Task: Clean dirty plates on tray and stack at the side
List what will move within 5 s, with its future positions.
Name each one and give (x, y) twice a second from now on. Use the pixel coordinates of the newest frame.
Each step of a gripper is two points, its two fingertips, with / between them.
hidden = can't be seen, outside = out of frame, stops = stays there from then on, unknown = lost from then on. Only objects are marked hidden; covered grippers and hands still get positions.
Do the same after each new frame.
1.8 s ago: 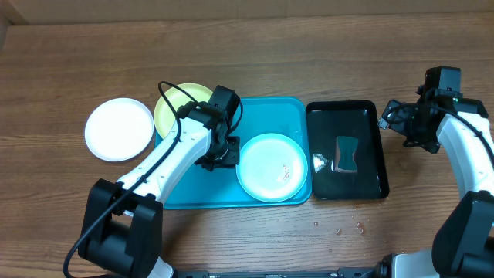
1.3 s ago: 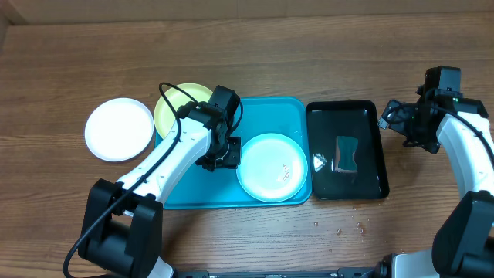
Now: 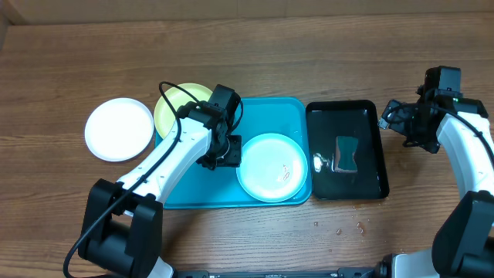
light blue plate: (272, 168) (272, 168) (272, 168) (272, 168) (272, 168) (274, 168) (265, 167) stops
robot's left gripper: (220, 163)/(236, 162) (220, 162)/(236, 161) (219, 163)/(235, 162) (221, 169)/(234, 168) (233, 169)/(241, 169) (237, 172)/(238, 172) (228, 170)/(229, 170) (226, 173)/(227, 173) stops

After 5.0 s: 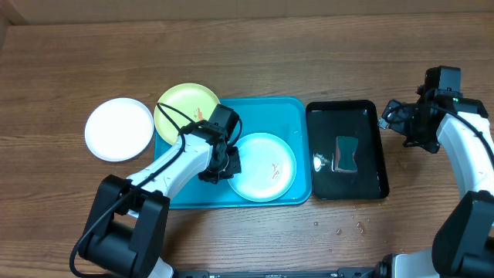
robot's right gripper: (383, 123)/(418, 140) (383, 123)/(418, 140) (383, 123)/(418, 140) (383, 123)/(418, 140) (383, 123)/(418, 140) (383, 123)/(418, 140) (383, 123)/(418, 140) (383, 123)/(418, 140) (384, 115)/(419, 131) (372, 120)/(388, 129) (343, 156)/(363, 158)

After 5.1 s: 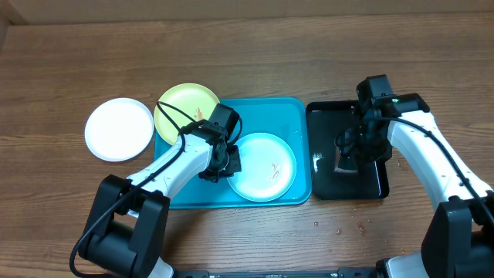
light blue plate: (261, 167) (261, 167) (262, 167) (262, 165) (262, 158) (262, 155) stops
green sponge: (346, 154) (346, 154) (346, 154) (346, 153) (349, 144) (352, 137) (354, 129) (284, 133) (278, 145) (279, 149) (274, 154)
robot's left gripper: (225, 172)/(227, 171) (225, 172)/(227, 171) (225, 170)/(229, 169) (225, 165)/(229, 164) (224, 164)/(231, 161) (227, 161)/(228, 161) stops
robot's right gripper: (344, 154)/(365, 156) (341, 156)/(358, 158) (342, 161)/(353, 162) (348, 163)/(349, 163) (352, 153)/(352, 153) (353, 154)/(353, 154) (355, 134)/(355, 134) (288, 136)/(288, 136) (281, 149)/(281, 149) (286, 152)/(286, 152) (271, 161)/(271, 161)

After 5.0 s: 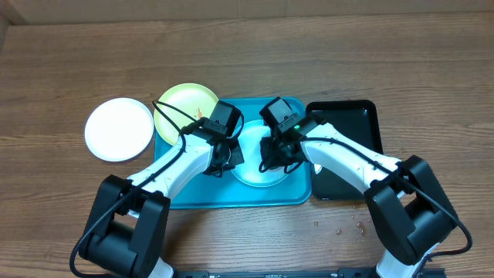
light blue plate: (262, 153) (262, 154) (263, 154) (263, 155) (263, 155) (263, 155) (263, 155) (263, 153) (263, 139) (284, 128) (316, 119)
green sponge: (274, 154) (262, 161) (254, 150) (304, 134) (352, 144) (357, 152) (357, 157) stops
robot's left gripper: (228, 163)/(228, 163) (228, 163)/(228, 163) (228, 164)/(229, 163) (228, 165)/(230, 164) (228, 165)/(230, 164) (228, 165)/(230, 165) (224, 167)/(233, 165) (228, 169)/(229, 168) (228, 157)/(228, 157) (235, 113)/(235, 113) (280, 118)/(280, 118)
robot's right gripper: (271, 161)/(271, 161) (259, 166)/(259, 166) (258, 151)/(258, 151) (307, 139)/(307, 139) (357, 149)/(357, 149) (359, 155)/(362, 155) (355, 150)/(370, 150) (394, 122)/(433, 134) (404, 122)/(443, 137) stops

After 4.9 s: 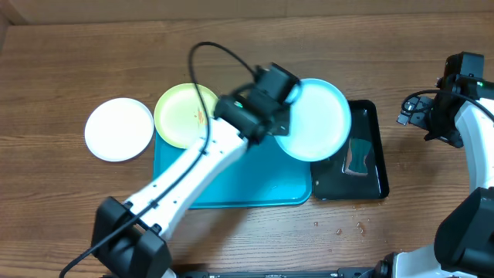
light blue plate: (311, 120) (335, 115) (352, 110) (354, 100) (354, 95) (361, 90) (361, 91) (342, 96) (300, 99) (152, 80) (124, 112)
robot's left gripper: (273, 117)/(273, 117) (292, 114)/(292, 114) (313, 105)/(314, 105) (326, 95)/(326, 95) (334, 86)/(334, 87) (342, 84)/(342, 84) (343, 82)/(343, 82) (317, 92)/(318, 92) (260, 91)/(260, 91) (117, 107)/(118, 107) (76, 142)/(76, 141)

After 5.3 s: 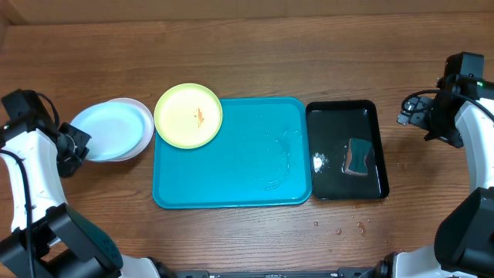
light blue plate: (107, 131) (113, 143) (119, 129) stops
yellow plate: (188, 116) (188, 116) (188, 116) (188, 116) (188, 116) (188, 116) (188, 116) (206, 129) (228, 144) (249, 154) (249, 154)
robot's left gripper: (82, 157)/(82, 157) (83, 160)/(86, 157) (87, 161)/(101, 144) (136, 134)/(153, 124) (155, 137)/(168, 131) (158, 137)/(164, 133) (157, 135)/(163, 132) (165, 139)/(166, 139) (203, 159)/(203, 159) (212, 150)/(219, 148) (214, 136)/(222, 136)

